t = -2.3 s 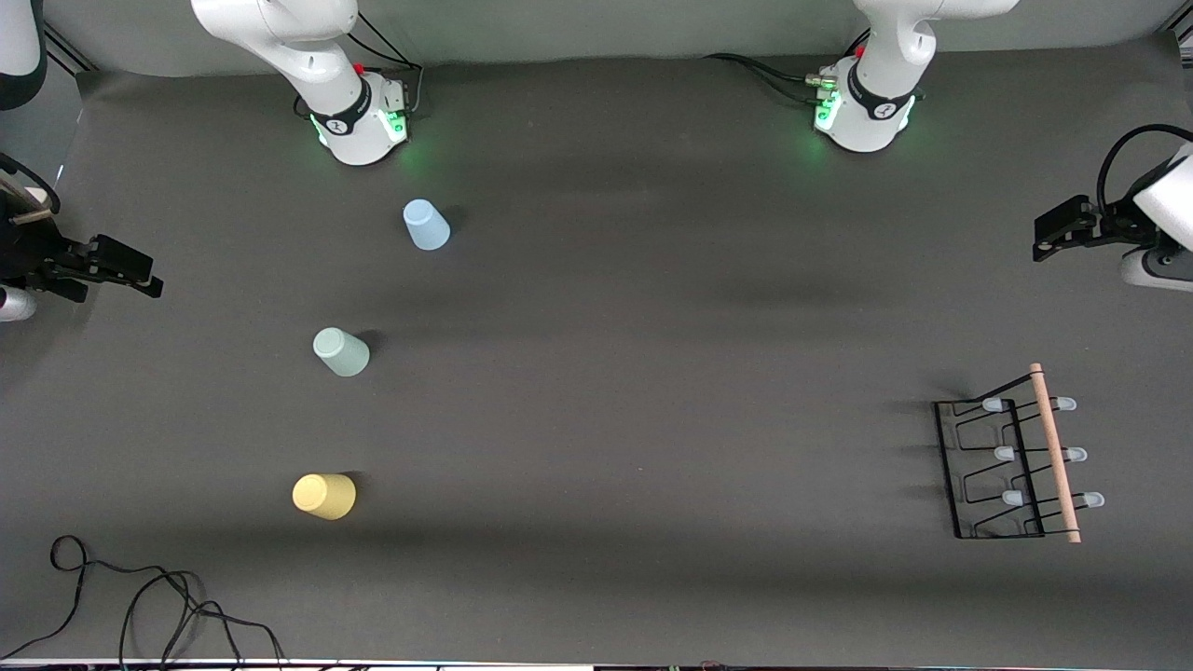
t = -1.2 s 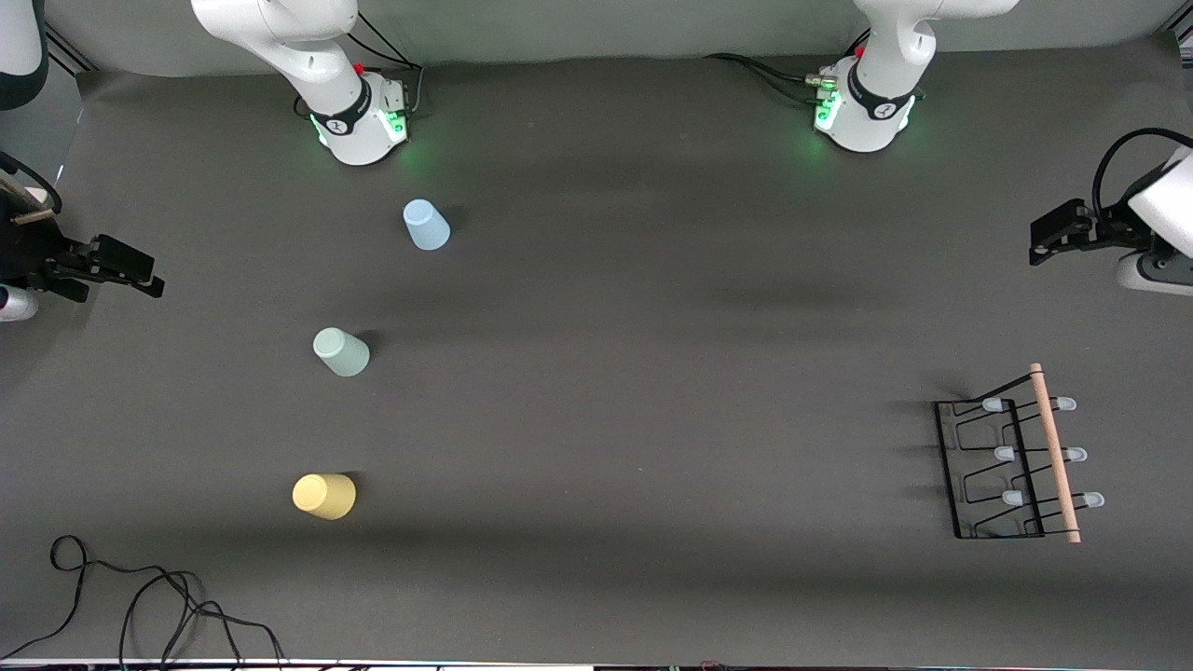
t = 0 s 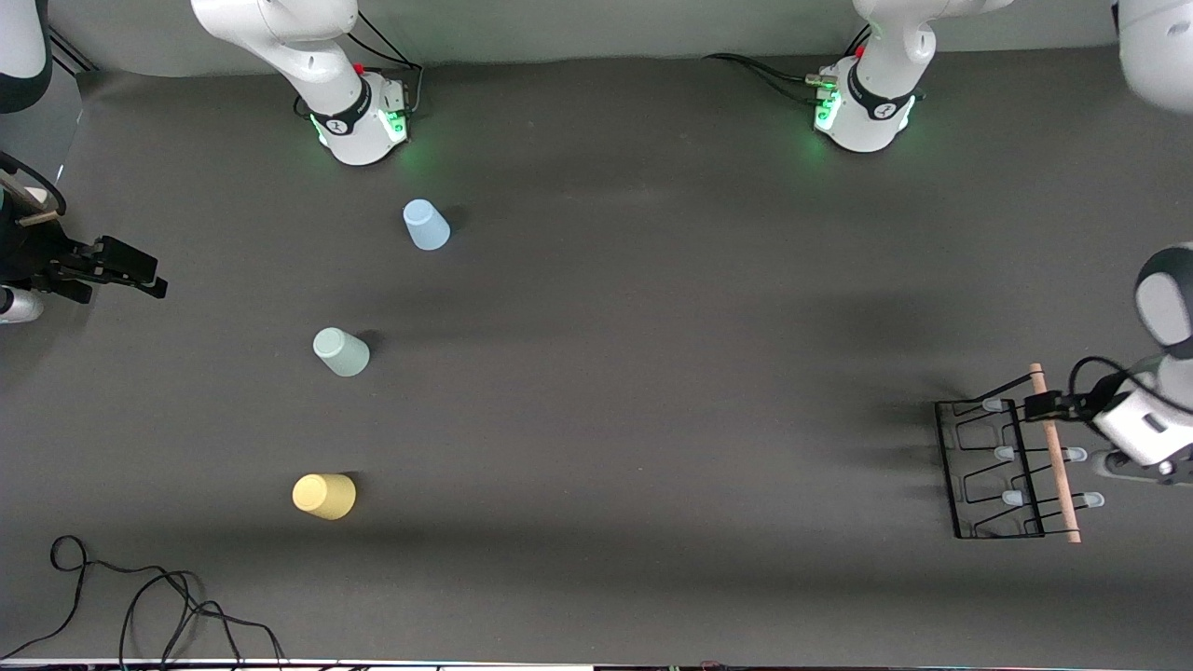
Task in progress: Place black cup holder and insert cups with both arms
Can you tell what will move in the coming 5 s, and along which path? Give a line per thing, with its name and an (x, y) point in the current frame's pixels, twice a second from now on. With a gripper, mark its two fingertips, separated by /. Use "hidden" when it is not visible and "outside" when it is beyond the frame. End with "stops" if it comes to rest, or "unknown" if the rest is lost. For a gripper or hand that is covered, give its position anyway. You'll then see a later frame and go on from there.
black wire cup holder with wooden handle: (1010, 460) (1010, 460) (1009, 455) (968, 411) (758, 375) (628, 359) (587, 342) (572, 331) stops
robot's left gripper: (1030, 416)/(1093, 422) (1023, 428)/(1054, 432) (1037, 427)/(1048, 428) (988, 376)/(999, 376) (753, 333)/(764, 331) (606, 304)/(616, 302) (566, 282)/(575, 281) (558, 278)/(568, 277) (538, 285)/(582, 282) (609, 325)/(675, 315) (851, 324)/(928, 309)
robot's right gripper: (93, 296)/(162, 292) (93, 296)/(162, 292) (93, 296)/(162, 292) (93, 296)/(162, 292) (93, 296)/(162, 292) (93, 297)/(163, 292) (94, 297)/(163, 292) (124, 291)/(191, 285) (174, 253)/(238, 247) (230, 295)/(286, 291) (296, 346)/(345, 342)

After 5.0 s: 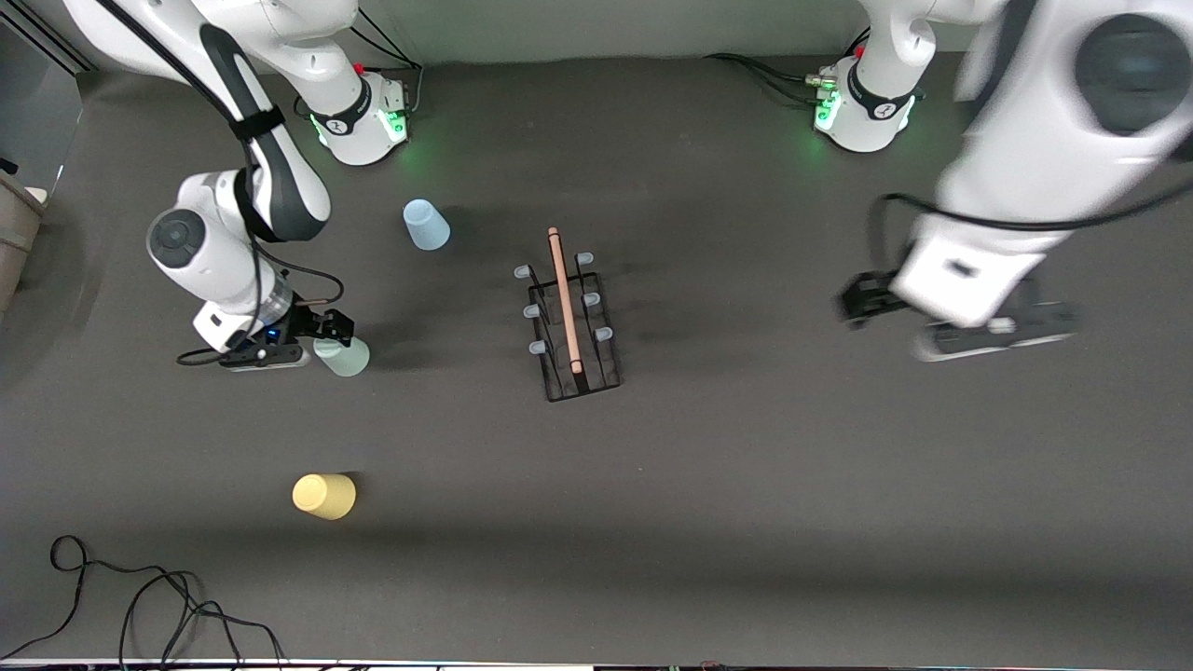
pale green cup: (341, 350) (341, 350) (327, 325) (311, 294) (336, 262) (498, 225) (508, 247) (518, 269) (527, 280) stops
robot's left gripper: (860, 321)/(938, 307) (1056, 294)/(1139, 280) (1013, 291)/(1090, 282) (1004, 305)/(1080, 299) (1028, 310)/(1104, 302) (1013, 315)/(1088, 309) (1011, 318)/(1086, 312) (1003, 318)/(1079, 313) (1001, 318)/(1076, 314) stops
robot's right gripper: (297, 347)/(346, 343) (311, 349)/(356, 346) (308, 352)/(341, 349) (219, 301)/(259, 303) (315, 244)/(350, 264) (479, 204)/(505, 232) (492, 227)/(515, 255) (500, 249)/(521, 275) (510, 263)/(531, 290) (477, 245)/(514, 287) (313, 308)/(370, 335)

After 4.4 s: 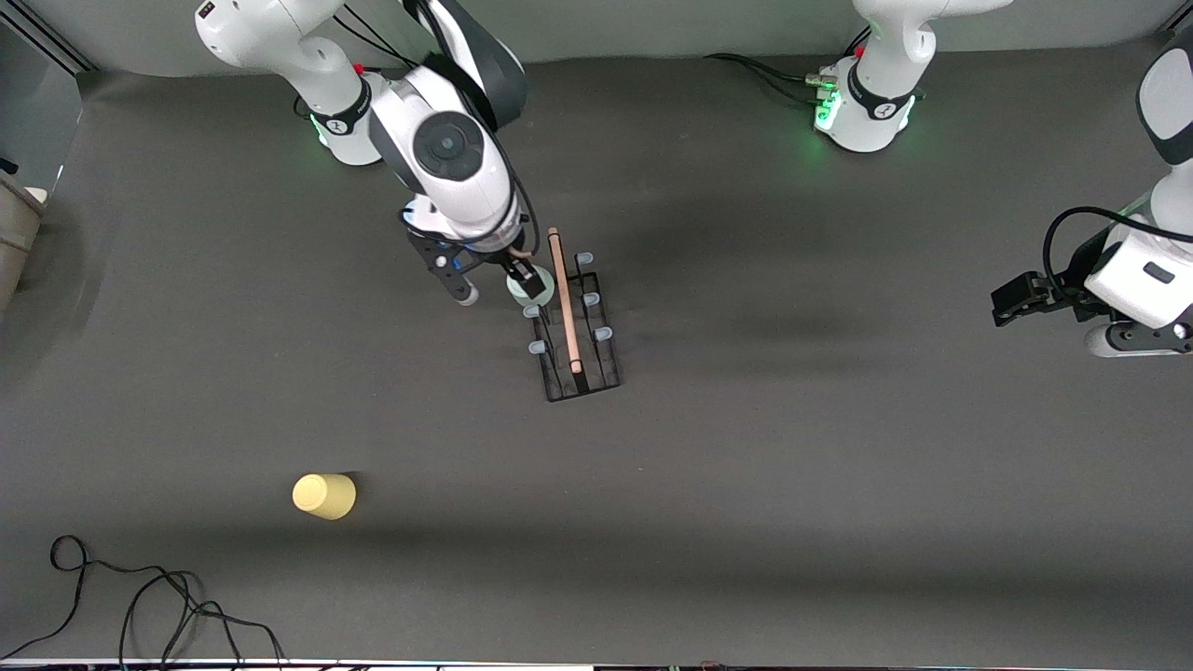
yellow cup: (324, 494) (324, 494) (324, 494) (324, 494) (324, 494) (326, 495) (307, 477) (287, 415) (363, 362) (433, 355) (502, 348)
robot's right gripper: (497, 248)/(530, 288) (365, 285)/(417, 318) (192, 376)/(257, 387) (240, 457)/(299, 460) (268, 493)/(322, 490) (292, 498)/(341, 495) (291, 493)/(326, 491) (229, 415)/(271, 420) (370, 335)/(403, 362) (491, 325)/(517, 357) (513, 327)/(538, 357)

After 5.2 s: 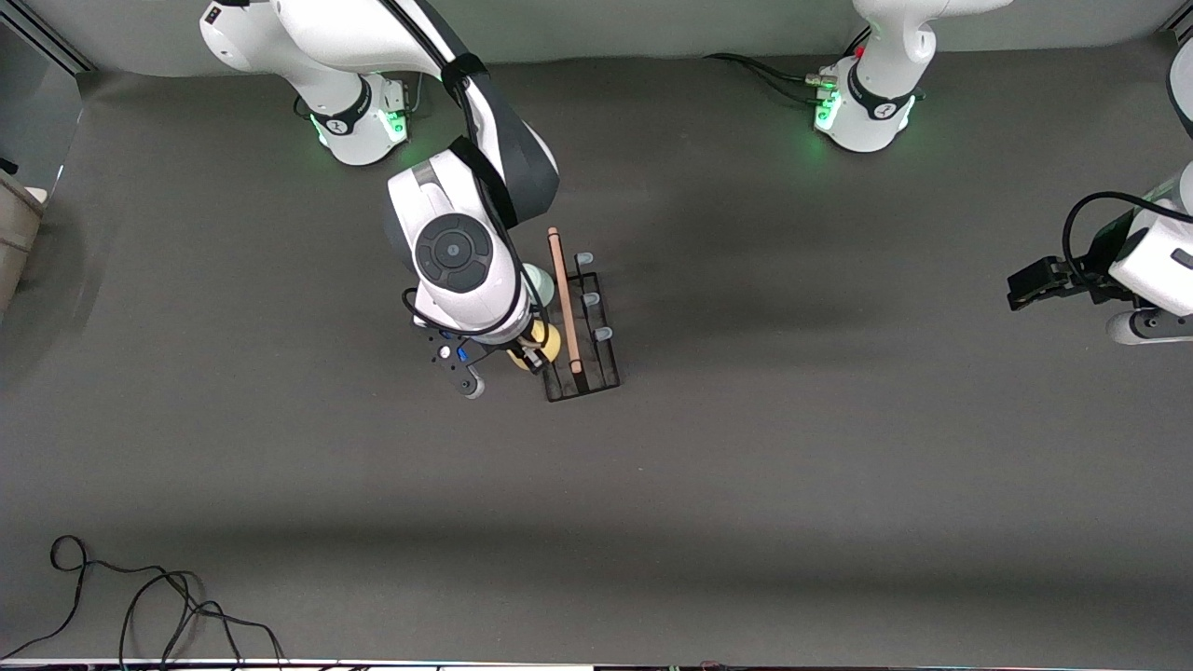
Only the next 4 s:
robot's left gripper: (1015, 303)/(1091, 297) (1021, 303)/(1098, 297) (1024, 304)/(1100, 297) (1024, 303)/(1101, 297) (1028, 303)/(1104, 297) (1033, 300)/(1107, 299) (1033, 277)/(1111, 277) stops
robot's right gripper: (509, 329)/(533, 359) (513, 341)/(536, 370) (519, 344)/(545, 376) (492, 311)/(530, 357) (361, 254)/(416, 293) (204, 251)/(272, 271) (71, 268)/(144, 267) stops

